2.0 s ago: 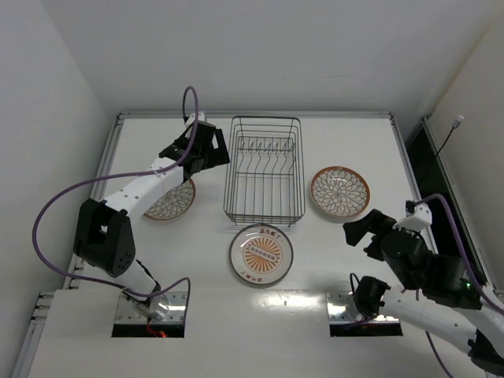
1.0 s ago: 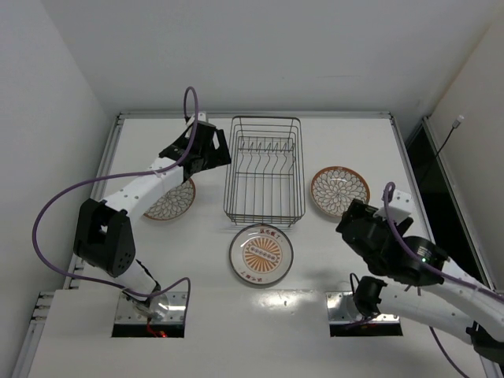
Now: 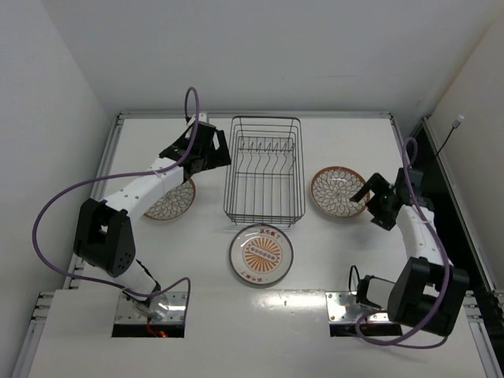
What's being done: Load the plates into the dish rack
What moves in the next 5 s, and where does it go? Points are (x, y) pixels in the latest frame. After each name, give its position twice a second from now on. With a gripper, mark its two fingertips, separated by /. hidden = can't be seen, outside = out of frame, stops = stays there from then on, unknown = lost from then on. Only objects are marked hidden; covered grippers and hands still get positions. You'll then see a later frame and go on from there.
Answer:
brown-rimmed floral plate: (340, 191) (340, 191) (341, 191) (369, 146) (328, 139) (308, 133) (297, 136) (289, 140) (285, 145) stops
robot's right gripper: (353, 199)/(372, 218) (347, 206)/(353, 223) (347, 211)/(347, 212) (389, 172)/(389, 172) (343, 156)/(344, 156) (324, 137)/(324, 137) (312, 141)/(313, 141) (300, 146)/(301, 147) (278, 157)/(291, 159) (288, 150)/(316, 155) (300, 226)/(326, 232)

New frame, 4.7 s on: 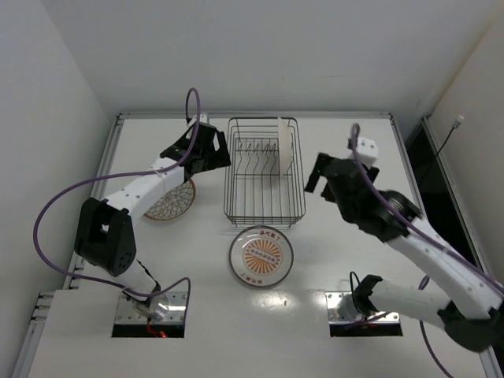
orange sunburst plate: (261, 255) (261, 255) (261, 255) (261, 256) (268, 259) (279, 226) (275, 167) (272, 139) (269, 132) stops
robot's left gripper: (200, 165)/(224, 160) (199, 164)/(224, 160) (200, 164)/(224, 160) (200, 165)/(224, 160) (200, 164)/(224, 160) (200, 165)/(224, 161) (200, 165)/(224, 161) (200, 167)/(225, 163) (200, 168)/(224, 164) (193, 172)/(218, 167) (172, 169)/(198, 162)
robot's right gripper: (312, 176)/(343, 184) (293, 256)/(313, 265) (280, 255)/(296, 268) (282, 268)/(284, 269) (293, 270)/(293, 270) (312, 233)/(312, 233) (292, 176)/(292, 176) (283, 148)/(284, 148) (274, 137)/(274, 137) (270, 134)/(270, 134) (272, 137)/(273, 137)

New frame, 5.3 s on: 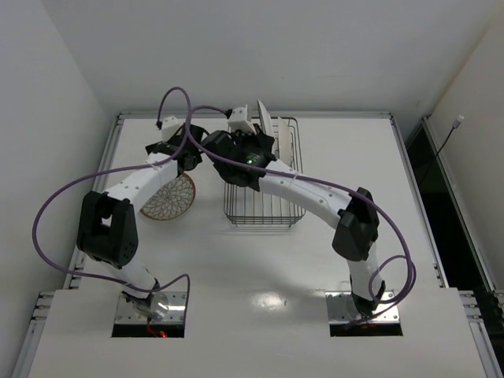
orange sunburst plate: (265, 131) (264, 133) (267, 128) (264, 131) (266, 131) (268, 133) (273, 149) stops
robot's left gripper: (160, 169)/(185, 159) (140, 175)/(161, 158) (135, 172)/(156, 153) (135, 173)/(156, 154) (135, 173)/(155, 154) (135, 173)/(155, 154) (135, 174)/(155, 154) (135, 174)/(155, 155) (135, 173)/(156, 154) (137, 171)/(158, 153) (138, 169)/(160, 152)
robot's right gripper: (273, 136)/(273, 136) (268, 137)/(268, 137) (270, 128)/(270, 128) (265, 132)/(265, 132) (270, 131)/(271, 131) (271, 134)/(271, 134) (269, 135)/(272, 135) (266, 135)/(275, 133) (266, 128)/(284, 123) (277, 146)/(289, 135) (324, 106)/(357, 104)

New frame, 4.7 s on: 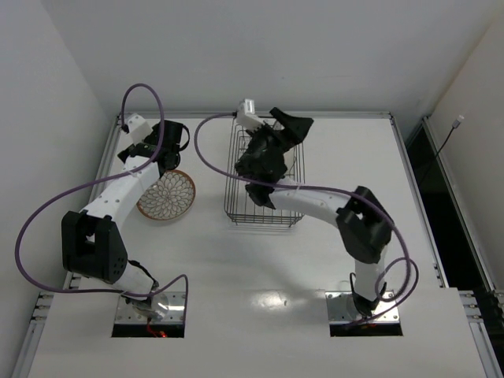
robot's left gripper: (138, 170)/(159, 152) (139, 169)/(161, 152) (141, 168)/(163, 151) (143, 169)/(166, 152) (149, 167)/(172, 151) (155, 176)/(178, 164) (159, 185)/(183, 178) (170, 182)/(194, 177) (183, 175)/(208, 174) (184, 181)/(205, 182) (186, 184)/(186, 184)
robot's right gripper: (292, 130)/(311, 120) (347, 90)/(384, 93) (330, 54)/(364, 66) (307, 41)/(345, 49) (277, 84)/(304, 81) (309, 191)/(335, 190) (309, 216)/(334, 213) (309, 221)/(334, 217) stops

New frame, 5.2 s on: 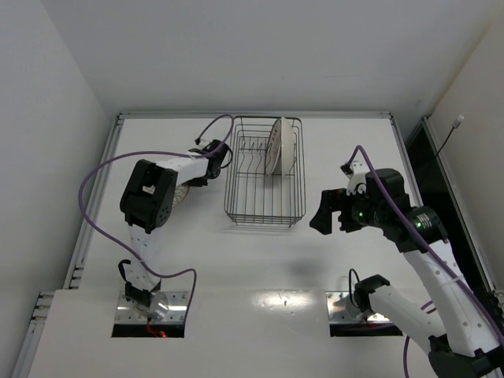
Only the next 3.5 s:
brown-rimmed floral plate: (168, 187) (172, 169) (204, 115) (248, 131) (254, 128) (257, 142) (259, 147) (262, 146)
robot's left gripper: (186, 184)/(186, 184) (188, 154)/(188, 154) (217, 101)/(217, 101) (246, 115)/(246, 115) (249, 115)/(249, 115) (254, 127)/(254, 127) (257, 128)/(259, 126) (258, 107)/(270, 100)
robot's right gripper: (312, 223)/(338, 219) (319, 226)/(346, 222) (317, 234)/(343, 233) (318, 233)/(343, 232) (317, 233)/(342, 232) (317, 234)/(341, 232) (314, 234)/(338, 233) (325, 227)/(351, 226)

